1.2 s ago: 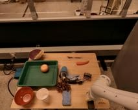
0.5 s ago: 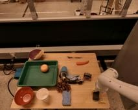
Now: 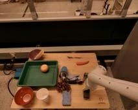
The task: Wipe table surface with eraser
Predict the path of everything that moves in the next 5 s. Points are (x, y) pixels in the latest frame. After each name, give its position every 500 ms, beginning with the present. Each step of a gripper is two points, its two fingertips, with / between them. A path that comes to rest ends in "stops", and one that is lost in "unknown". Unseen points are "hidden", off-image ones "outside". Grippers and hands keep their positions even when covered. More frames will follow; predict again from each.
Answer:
black eraser: (87, 93) (83, 98) (90, 102) (95, 98) (94, 94) (91, 97) (88, 100) (93, 101) (99, 98) (94, 94) (90, 97)
robot's right gripper: (87, 91)/(86, 91) (82, 96)/(81, 96) (90, 100)/(89, 100) (96, 97)/(95, 97) (95, 90)/(94, 90) (86, 91)/(85, 91) (86, 97)/(85, 97) (94, 100)/(93, 99) (100, 96)/(99, 96) (96, 91)/(95, 91) (84, 93)/(84, 93)

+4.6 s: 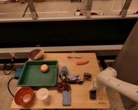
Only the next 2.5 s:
black eraser: (93, 94) (90, 98) (86, 103) (89, 100) (92, 97) (94, 94)
robot's right gripper: (94, 91)/(93, 91) (84, 93)/(83, 93) (86, 100)/(85, 100) (93, 106)/(92, 106) (97, 98)/(96, 98) (92, 92)/(92, 92)

